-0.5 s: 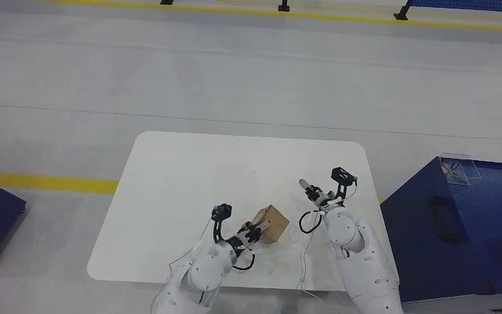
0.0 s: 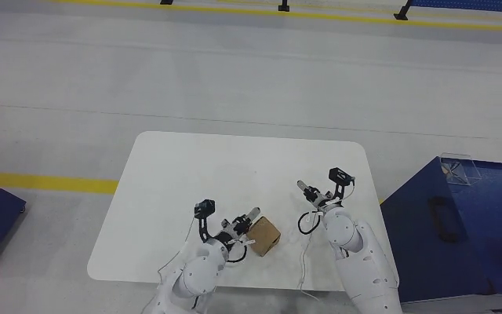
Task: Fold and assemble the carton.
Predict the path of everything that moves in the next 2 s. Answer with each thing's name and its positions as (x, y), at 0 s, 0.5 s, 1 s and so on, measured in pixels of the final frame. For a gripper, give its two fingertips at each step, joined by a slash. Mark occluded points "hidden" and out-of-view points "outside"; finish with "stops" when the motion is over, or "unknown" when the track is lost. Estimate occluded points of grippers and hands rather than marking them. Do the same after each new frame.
robot's left gripper: (232, 223)/(260, 208) (263, 218)/(286, 232) (275, 224)/(275, 224) (274, 226)/(274, 226) (261, 210)/(262, 210)

